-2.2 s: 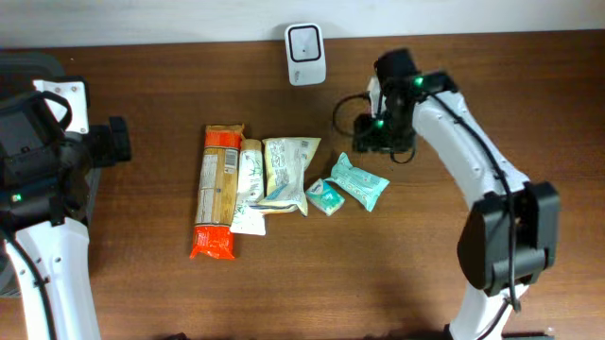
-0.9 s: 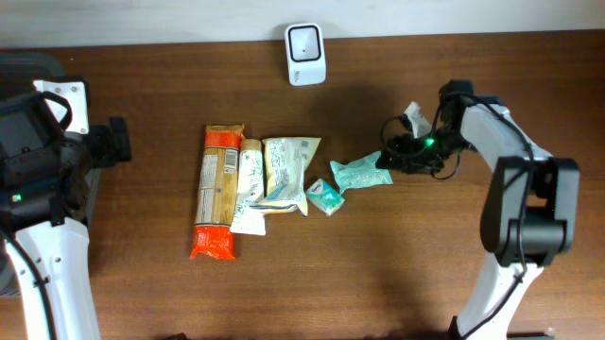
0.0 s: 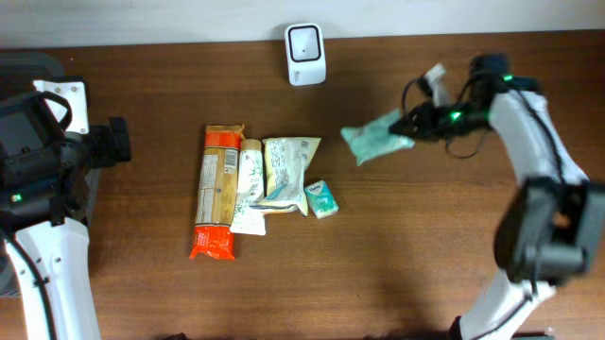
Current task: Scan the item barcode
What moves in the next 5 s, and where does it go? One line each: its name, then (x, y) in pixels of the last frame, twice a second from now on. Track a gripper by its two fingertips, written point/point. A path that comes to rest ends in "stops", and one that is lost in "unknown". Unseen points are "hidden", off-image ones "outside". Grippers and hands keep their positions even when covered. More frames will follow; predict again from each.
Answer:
teal wipes packet: (376, 138) (349, 95) (321, 52) (305, 26) (305, 24) (306, 23) (312, 54) (389, 117) (455, 170) stops
right gripper: (390, 127)/(391, 132) (356, 87)/(359, 91) (321, 47)/(327, 50) (301, 22)/(309, 25) (302, 21)/(310, 23) (303, 19)/(311, 21) (313, 61)/(317, 66) (398, 115)/(400, 121) (454, 164)/(456, 168) (370, 195)/(381, 189) (304, 220)/(323, 208)

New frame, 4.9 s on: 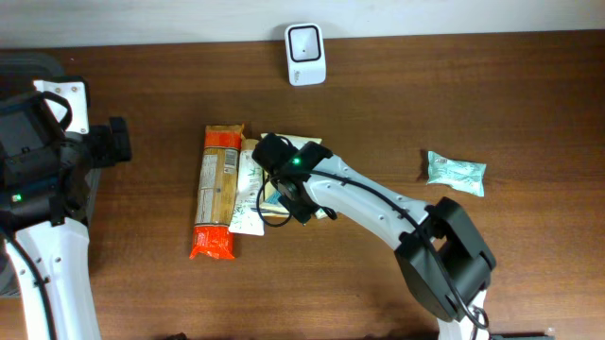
small teal tissue pack: (320, 201) (320, 203) (324, 174) (337, 196) (337, 194) (348, 177) (364, 133) (358, 88) (337, 68) hidden (316, 36)
right gripper: (303, 219)/(321, 206) (308, 223)/(331, 218) (323, 169)/(324, 177) (355, 186)/(355, 195) (346, 184)/(345, 202) (352, 175)/(351, 191) (366, 147)/(367, 153) (361, 104)/(362, 110) (337, 67)/(340, 74) (313, 27)/(321, 29) (311, 35)/(320, 38)

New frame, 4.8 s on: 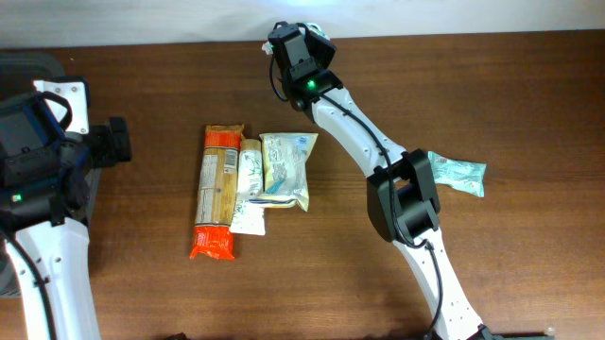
small teal tissue pack: (316, 34) (316, 40) (385, 108) (433, 141) hidden (444, 143) hidden hidden hidden hidden hidden
pale yellow snack bag: (285, 171) (285, 171) (285, 171) (285, 171) (285, 171) (289, 174) (316, 183) (333, 189) (330, 190) (313, 187) (325, 177)
right gripper: (311, 33)/(320, 36) (311, 38)/(320, 41) (379, 107)/(389, 111) (436, 136)/(441, 143) (384, 133)/(385, 143) (305, 175)/(320, 178) (324, 175)/(340, 175) (346, 138)/(355, 144) (320, 165)/(327, 170) (332, 161)/(338, 166) (350, 162)/(359, 164)

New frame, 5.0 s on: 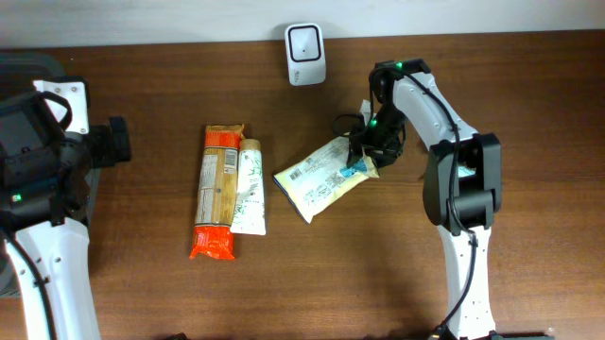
small teal tissue pack: hidden hidden hidden (444, 143) (444, 143) hidden hidden (444, 143) (444, 143) (441, 139) (431, 130)
pale yellow snack bag: (325, 177) (326, 177) (347, 141) (357, 108) (357, 83) (324, 19) (327, 20) (328, 22) (342, 47) (394, 102) (470, 150)
right gripper: (350, 162)/(359, 164) (326, 146)/(335, 150) (352, 116)/(357, 121) (368, 87)/(371, 92) (375, 62)/(376, 68) (320, 39)/(326, 42) (324, 23)/(332, 26) (325, 14)/(334, 17) (338, 38)/(347, 43) (401, 89)/(407, 96) (498, 128)/(502, 134)

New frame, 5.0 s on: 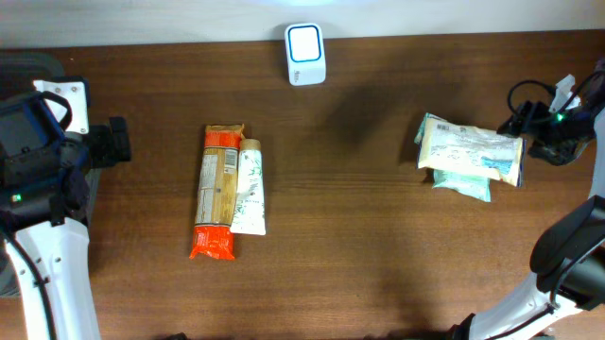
white tube with gold cap: (249, 188) (249, 188) (249, 188) (280, 184) (332, 178) (371, 177) (355, 190) (340, 199) (336, 189) (331, 179) (330, 172)
right gripper: (498, 128)/(502, 134) (356, 125)/(359, 134) (262, 155)/(263, 170) (273, 171)/(277, 184) (303, 180)/(314, 186) (328, 186)/(343, 186) (331, 175)/(340, 181) (331, 169)/(336, 177) (320, 177)/(331, 181) (309, 186)/(327, 185) (316, 169)/(330, 172)

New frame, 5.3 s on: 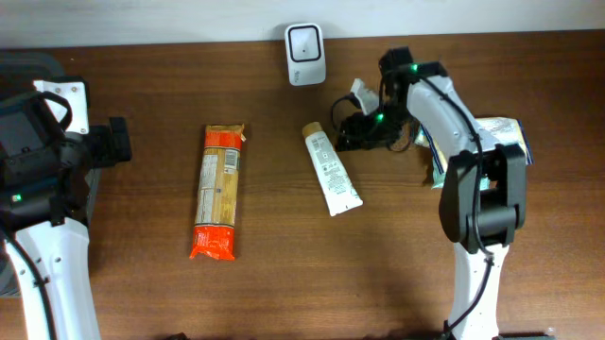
white tube with gold cap: (332, 170) (306, 171) (302, 159) (310, 174) (317, 192) (320, 185) (317, 189) (320, 186) (320, 172) (323, 134) (326, 121)
right gripper: (337, 137)/(337, 148) (311, 173)/(308, 182) (310, 160)/(309, 169) (310, 161)/(313, 170) (312, 171)/(317, 182) (317, 178)/(321, 187) (306, 179)/(309, 190) (318, 180)/(318, 191) (321, 173)/(320, 182) (322, 140)/(322, 148) (324, 129)/(325, 137)

